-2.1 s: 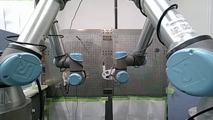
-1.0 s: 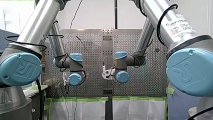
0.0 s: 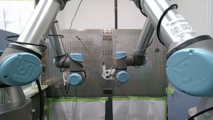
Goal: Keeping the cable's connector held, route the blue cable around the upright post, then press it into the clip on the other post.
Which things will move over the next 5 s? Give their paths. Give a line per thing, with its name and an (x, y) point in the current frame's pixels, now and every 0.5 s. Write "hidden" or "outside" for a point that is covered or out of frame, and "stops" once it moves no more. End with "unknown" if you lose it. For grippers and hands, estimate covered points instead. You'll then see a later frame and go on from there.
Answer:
blue cable: (77, 91) (77, 91) (77, 91) (75, 92) (71, 94) (71, 92) (74, 86) (75, 80) (73, 74) (71, 68) (68, 65)
robot's left gripper: (84, 73) (84, 73) (84, 73) (83, 74) (79, 76) (79, 76) (81, 67) (80, 56) (77, 45) (74, 33) (71, 22)
robot's right gripper: (114, 71) (114, 71) (114, 71) (114, 71) (116, 77) (114, 81) (107, 67) (104, 51) (102, 37) (101, 34) (101, 33)

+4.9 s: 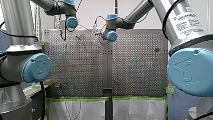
blue cable: (69, 65) (66, 66) (63, 68) (62, 69) (65, 72) (71, 72) (78, 72) (83, 72) stops
robot's left gripper: (72, 23) (70, 24) (68, 29) (68, 34) (73, 42) (74, 45) (75, 47) stops
robot's right gripper: (101, 32) (101, 35) (101, 30) (102, 38) (103, 43) (104, 52) (105, 64) (106, 75) (107, 84) (109, 93) (115, 103)

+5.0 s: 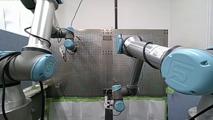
robot's left gripper: (76, 49) (76, 49) (76, 49) (75, 50) (75, 50) (74, 50) (74, 50) (74, 50) (74, 51) (73, 52) (71, 51)
robot's right gripper: (115, 103) (117, 105) (120, 99) (122, 92) (125, 85) (129, 91) (127, 90) (125, 86) stops

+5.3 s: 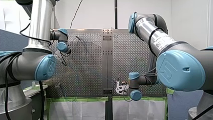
robot's left gripper: (69, 50) (70, 49) (71, 47) (70, 44) (66, 39) (65, 26) (70, 26) (73, 28) (74, 33) (76, 32) (76, 32)

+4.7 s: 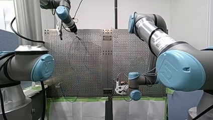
robot's left gripper: (76, 30) (76, 32) (74, 33) (73, 32) (76, 32) (84, 32) (90, 35) (90, 38) (89, 43) (87, 44) (86, 49)

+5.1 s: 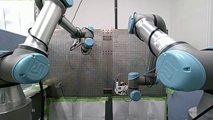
robot's left gripper: (86, 50) (85, 53) (85, 57) (86, 65) (89, 68) (91, 71) (94, 73) (100, 80) (104, 83) (109, 86) (108, 84)

